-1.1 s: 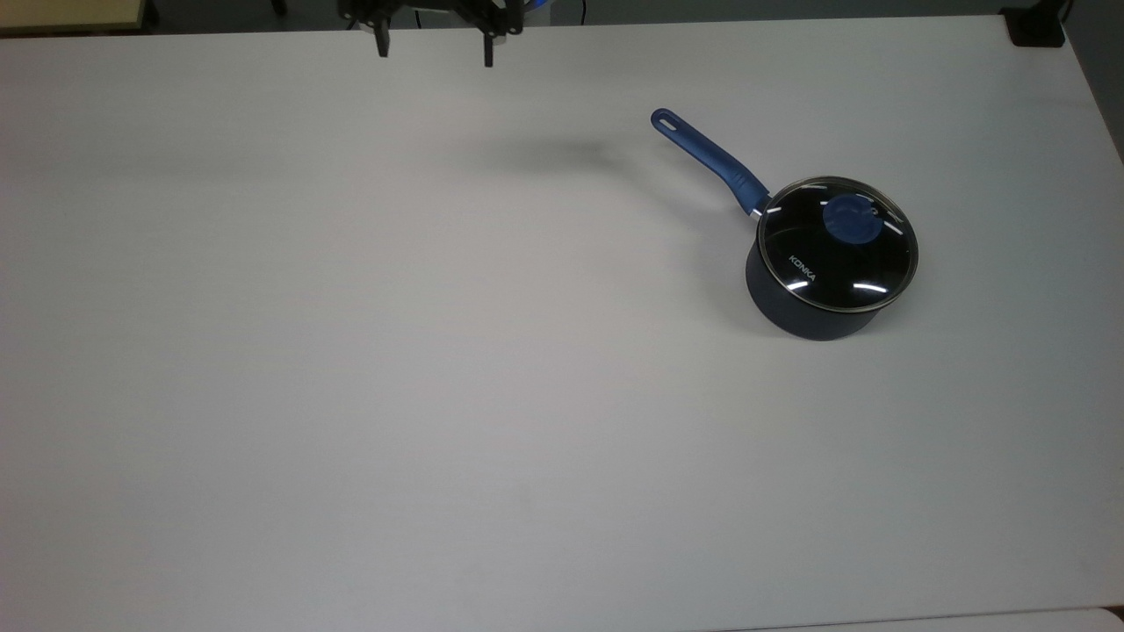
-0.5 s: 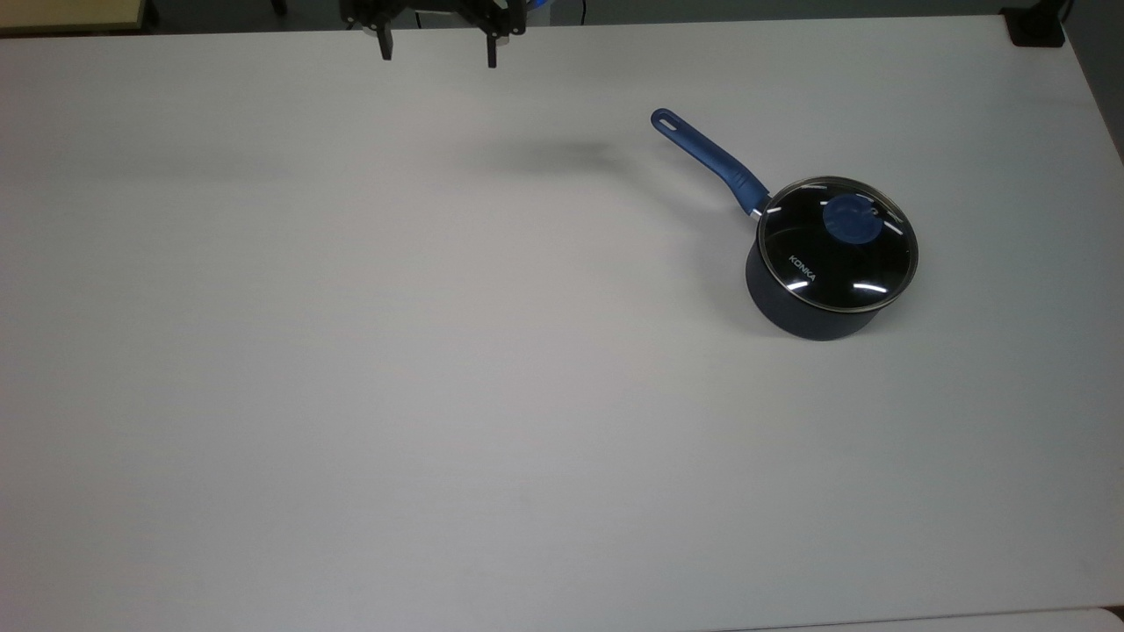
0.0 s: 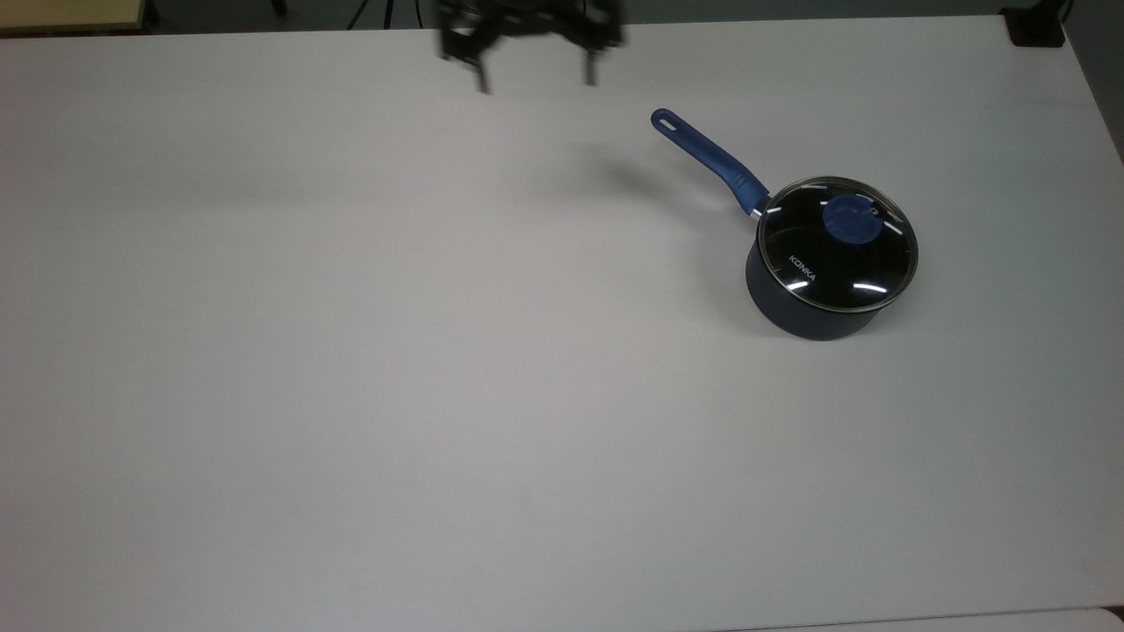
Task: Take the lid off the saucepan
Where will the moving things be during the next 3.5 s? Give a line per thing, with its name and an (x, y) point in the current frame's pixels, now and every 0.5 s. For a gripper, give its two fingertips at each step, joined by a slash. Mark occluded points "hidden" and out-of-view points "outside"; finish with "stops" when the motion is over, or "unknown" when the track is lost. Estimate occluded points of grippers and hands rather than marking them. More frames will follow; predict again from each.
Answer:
glass lid with blue knob: (838, 242) (838, 242) (838, 242) (838, 243) (815, 248) (706, 242) (524, 208) (482, 217)
gripper: (494, 96)/(589, 87) (742, 173)/(827, 153) (824, 208)/(899, 193) (817, 234)/(879, 224) (833, 230)/(884, 222) (657, 242)/(713, 246) (481, 191)/(532, 194) (459, 214)/(508, 216)

